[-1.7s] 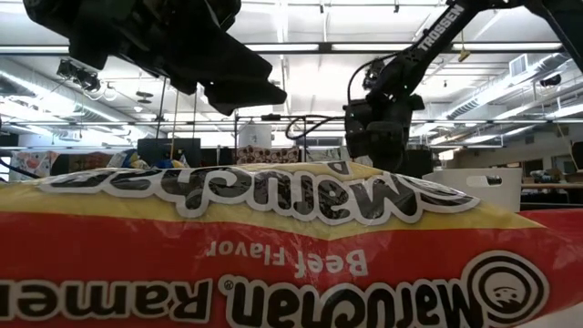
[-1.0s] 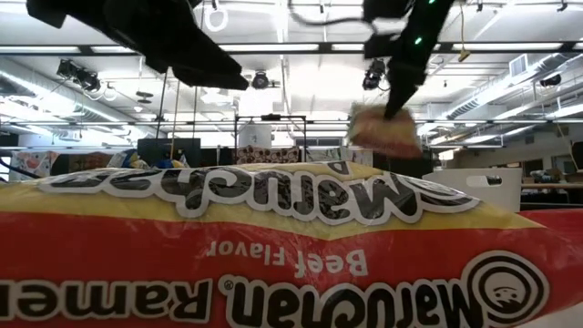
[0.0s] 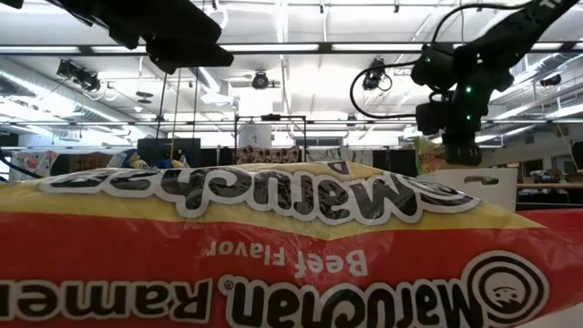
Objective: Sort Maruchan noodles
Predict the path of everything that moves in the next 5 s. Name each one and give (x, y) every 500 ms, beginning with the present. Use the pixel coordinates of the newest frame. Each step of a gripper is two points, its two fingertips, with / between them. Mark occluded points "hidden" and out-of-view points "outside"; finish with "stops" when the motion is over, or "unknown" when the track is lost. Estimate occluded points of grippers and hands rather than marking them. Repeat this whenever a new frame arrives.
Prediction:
robot's left gripper: (232, 60)/(221, 35) (221, 47)/(202, 18) (205, 82)/(186, 62) (206, 83)/(189, 62) (204, 83)/(185, 64) (201, 42)/(163, 15) (232, 73)/(215, 58) outside (285, 60)/(281, 43) (279, 100)/(283, 93) (278, 162)/(287, 164)
robot's right gripper: (448, 151)/(448, 149) (441, 167)/(441, 165) (453, 165)/(452, 157) (451, 164)/(464, 162) (444, 195)/(458, 194) (440, 194)/(455, 193) (422, 141)/(434, 139) (360, 85)/(366, 90) (338, 89)/(335, 88) (341, 151)/(328, 132) (334, 197)/(325, 169)

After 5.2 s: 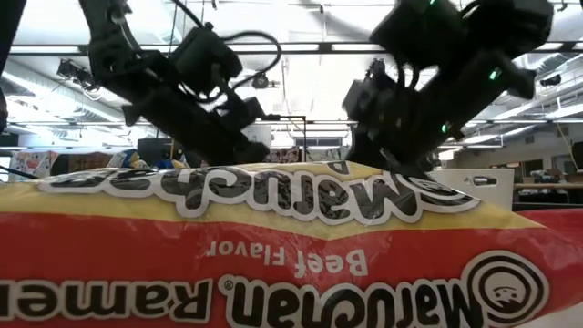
yellow and pink ramen packet: hidden hidden (403, 148) (441, 129) (472, 135) (491, 160) (490, 169) (483, 175) stops
white plastic bin: (463, 199) (463, 199) (463, 199) (463, 199) (468, 199) stops
robot's left gripper: (270, 187)/(279, 192) (287, 199)/(295, 207) (258, 113)/(265, 119) (253, 52)/(258, 51) (250, 47)/(255, 44) (223, 72)/(226, 73) (188, 76)/(190, 75) (188, 77)/(188, 75) (187, 80)/(187, 77) (177, 74)/(170, 61) outside
robot's right gripper: (342, 213)/(333, 185) (339, 207)/(338, 196) (391, 146)/(392, 146) (447, 96)/(447, 96) (474, 126)/(474, 126) (483, 147)/(483, 147) (488, 157)/(487, 157) (480, 169)/(479, 169) (474, 147)/(468, 147) (445, 103)/(437, 107) (461, 90)/(444, 99)

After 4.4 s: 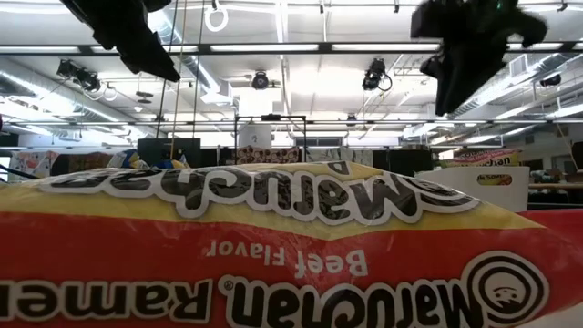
robot's left gripper: (179, 80)/(175, 70) (66, 18)/outside (17, 132)/(1, 129) (36, 165)/(51, 167) (25, 196)/(39, 208) (169, 145)/(169, 113) (87, 110)/(71, 101) (20, 189)/outside (169, 168)/(151, 154) (144, 127)/(101, 109) (116, 120)/(67, 96)
robot's right gripper: (447, 113)/(439, 115) (463, 85)/(446, 93) (410, 4)/(395, 31) outside outside outside outside outside (224, 81)/(240, 92) (250, 168)/(262, 172) (228, 193)/(240, 201)

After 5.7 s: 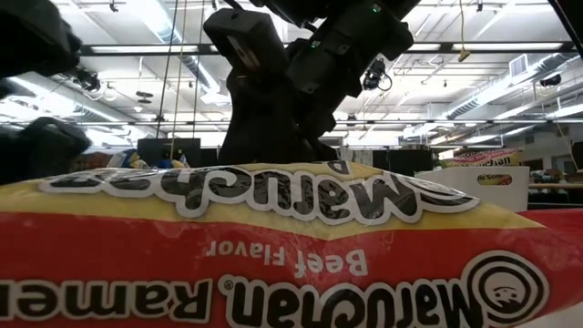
yellow and pink ramen packet: hidden hidden hidden (321, 103) (409, 102) (429, 120) (449, 138) (464, 155) (455, 169) (464, 174) (466, 175)
robot's left gripper: (63, 253)/outside (164, 232)/(110, 241) (150, 198)/(87, 195) (115, 103)/(58, 78) (119, 99)/(67, 73) (152, 105)/(124, 82) (154, 102)/(127, 74) (155, 102)/(130, 74) (165, 109)/(144, 83) (186, 110)/(166, 84) (159, 104)/(132, 76)
robot's right gripper: (213, 181)/(233, 197) (211, 180)/(230, 194) (223, 180)/(224, 180) (347, 79)/(347, 79) (441, 95)/(441, 95) (471, 106)/(471, 106) (458, 131)/(458, 131) (468, 136)/(468, 136) (459, 157)/(459, 157) (483, 163)/(483, 163) (482, 156)/(477, 156)

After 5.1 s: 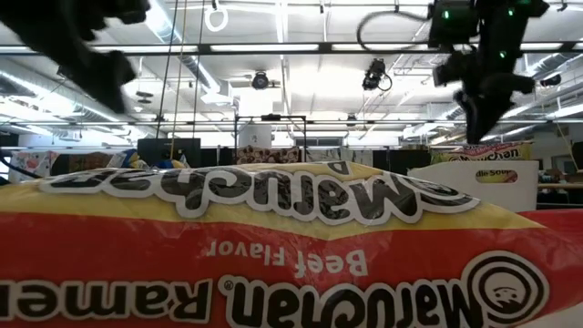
robot's left gripper: (122, 111)/(84, 75) outside outside outside outside (223, 166)/(227, 179) (114, 178)/(90, 188) (154, 216)/(135, 235) (166, 224)/(148, 245) (163, 223)/(143, 241) (100, 120)/(57, 94)
robot's right gripper: (474, 145)/(470, 144) (439, 114)/(439, 113) (423, 91)/(423, 92) (384, 30)/(384, 37) (377, 12)/(375, 22) (302, 45)/(307, 60) (251, 135)/(262, 151) (199, 173)/(221, 202) (197, 177)/(213, 201) (195, 171)/(202, 183) (216, 130)/(220, 139)

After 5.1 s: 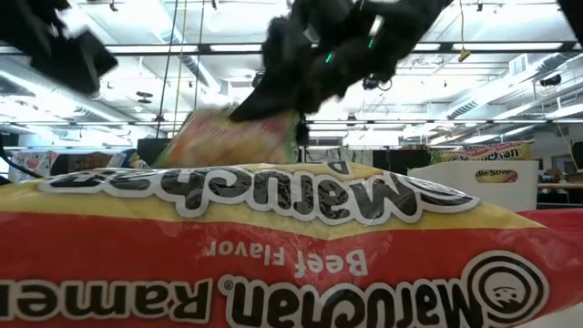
yellow and pink ramen packet: (486, 169) (486, 169) (486, 169) (486, 169) (485, 169) (484, 169) (487, 168) (493, 166) (499, 165) (505, 164) (506, 164)
yellow and pink ramen packet: (231, 146) (368, 93) (475, 126) (460, 146) (455, 156) (453, 164) (455, 166) (458, 170) stops
robot's left gripper: (95, 97)/(47, 62) outside outside (243, 107)/(223, 73) (389, 141)/(405, 129) (378, 149)/(388, 137) (300, 80)/(298, 56) (334, 52)/(339, 27) (337, 82)/(349, 60) (374, 118)/(388, 97) (391, 171)/(410, 167)
robot's right gripper: (229, 117)/(232, 126) (356, 67)/(358, 69) (465, 117)/(463, 115) (447, 131)/(445, 130) (441, 148)/(438, 148) (455, 157)/(452, 157) (460, 160)/(457, 160) (457, 171)/(454, 171) (463, 170)/(459, 170) stops

